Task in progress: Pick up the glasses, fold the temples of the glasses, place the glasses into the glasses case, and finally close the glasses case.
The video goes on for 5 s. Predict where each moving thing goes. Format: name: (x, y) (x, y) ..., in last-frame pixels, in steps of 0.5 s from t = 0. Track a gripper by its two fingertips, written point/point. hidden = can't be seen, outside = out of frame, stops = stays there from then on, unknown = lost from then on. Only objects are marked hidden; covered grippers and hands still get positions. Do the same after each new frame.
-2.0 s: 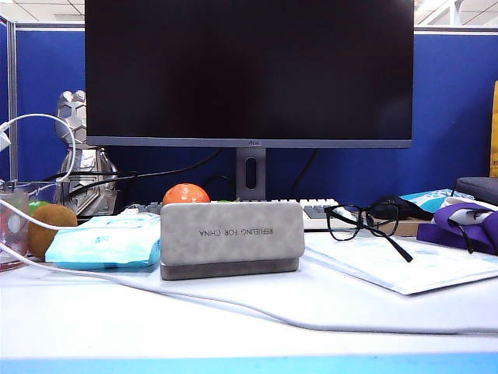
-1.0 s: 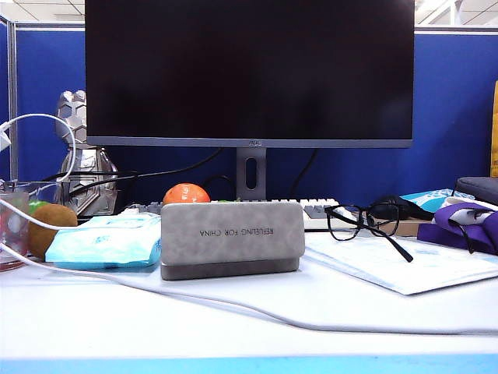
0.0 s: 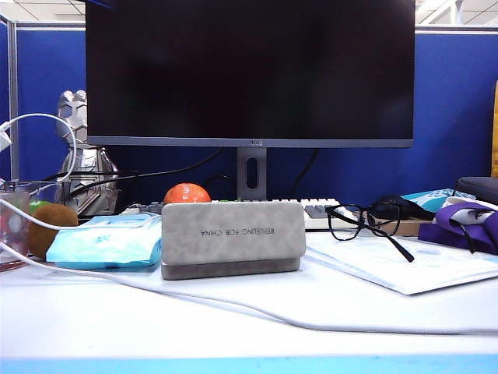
black-framed glasses: (386, 223) (386, 223) (386, 223) (386, 223) (386, 223) (386, 223) (386, 223) (386, 223) (386, 223) (386, 223) (398, 224)
robot's left gripper: (112, 7)/(112, 6) (169, 74)/(170, 74) (213, 76)/(213, 75) (221, 65)/(221, 65) (225, 63)/(226, 62) (231, 54)/(232, 54) (233, 46)/(233, 46) stops
robot's right gripper: outside outside (396, 3)/(397, 3) (385, 69)/(385, 69) (381, 142)/(381, 143) (351, 173)/(363, 190) (359, 185)/(376, 206) (349, 141)/(372, 141) (363, 187)/(370, 172) (366, 217)/(371, 202) (367, 226)/(371, 213)

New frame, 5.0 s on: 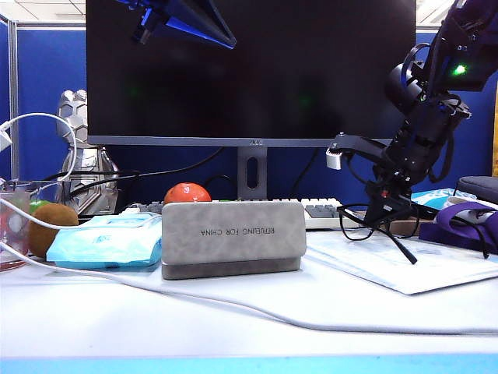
black-framed glasses: (398, 224) (397, 223) (397, 223) (395, 222) (393, 221) (390, 221) stops
robot's left gripper: (234, 44)/(235, 44) (235, 44)/(235, 43) (234, 44)/(235, 43) (234, 44)/(235, 43) (235, 45)/(235, 44) (235, 45)/(235, 44) (235, 45)/(235, 44) (234, 46)/(235, 45) (230, 107)/(230, 106) (222, 140)/(225, 138) (236, 130)/(238, 128)
robot's right gripper: (366, 226)/(370, 214) (370, 206)/(373, 193) (387, 222)/(386, 211) (382, 217)/(382, 210) (379, 221)/(379, 218) (376, 207)/(377, 198) (379, 217)/(379, 209) (376, 194)/(377, 186) (355, 172)/(359, 166) (363, 151)/(368, 145) (376, 210)/(380, 197)

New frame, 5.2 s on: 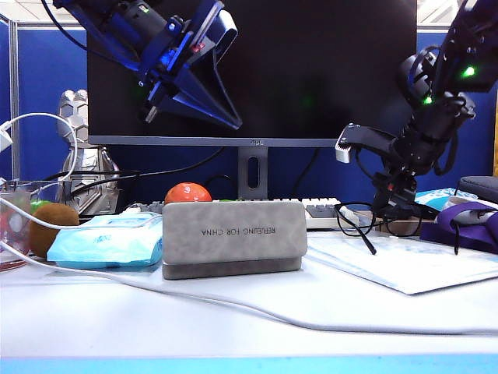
black-framed glasses: (388, 221) (384, 220) (383, 219) (386, 218) (387, 219) (393, 223) (397, 224) (397, 224) (397, 224) (386, 214) (375, 203)
purple fabric bag: (465, 228) (464, 227) (463, 226) (462, 224) (462, 224) (462, 224) (462, 224) (462, 224) (462, 224) (461, 222) (460, 219)
robot's right gripper: (374, 211)/(378, 198) (374, 219)/(377, 208) (372, 215)/(373, 211) (369, 174)/(370, 174) (398, 192)/(399, 191) (393, 211)/(394, 210) (371, 175)/(374, 175) (385, 190)/(391, 187) (392, 210)/(397, 207) (393, 218)/(394, 217) (384, 203)/(385, 202)

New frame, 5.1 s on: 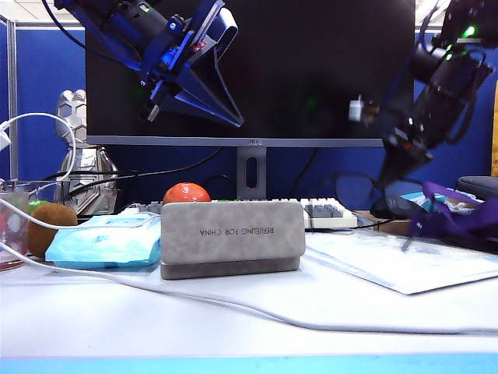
black-framed glasses: (372, 199) (354, 164) (342, 140) (368, 155) (377, 146) (350, 98) (336, 44) hidden hidden hidden hidden
purple fabric bag: (459, 218) (454, 206) (450, 197) (447, 207) (444, 214) stops
robot's left gripper: (241, 124)/(243, 123) (243, 121)/(245, 120) (243, 121)/(245, 119) (244, 121)/(245, 119) (245, 118)/(247, 117) (246, 116)/(248, 115) (252, 22)/(253, 20) outside outside outside outside
robot's right gripper: (378, 190)/(379, 190) (357, 146)/(359, 146) (348, 130)/(350, 130) (382, 155)/(383, 154) (385, 127)/(386, 126) (360, 89)/(362, 87) (358, 34)/(361, 35) outside outside outside outside

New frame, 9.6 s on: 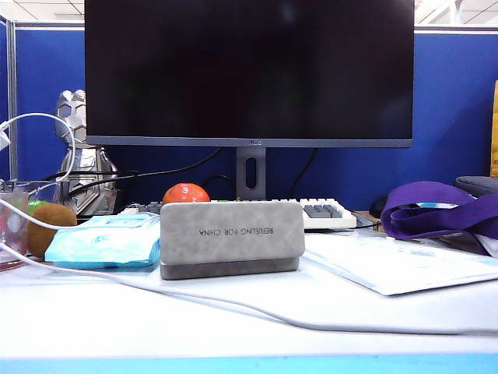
grey glasses case: (232, 239) (232, 239) (232, 239) (232, 239) (232, 239) (232, 239) (232, 239) (232, 239) (232, 240) (232, 250) (233, 247)
robot's left gripper: outside outside outside outside outside outside (238, 13)/(239, 13) (233, 162)/(265, 154) (235, 205)/(253, 206) (242, 205)/(247, 205) (234, 201)/(253, 203)

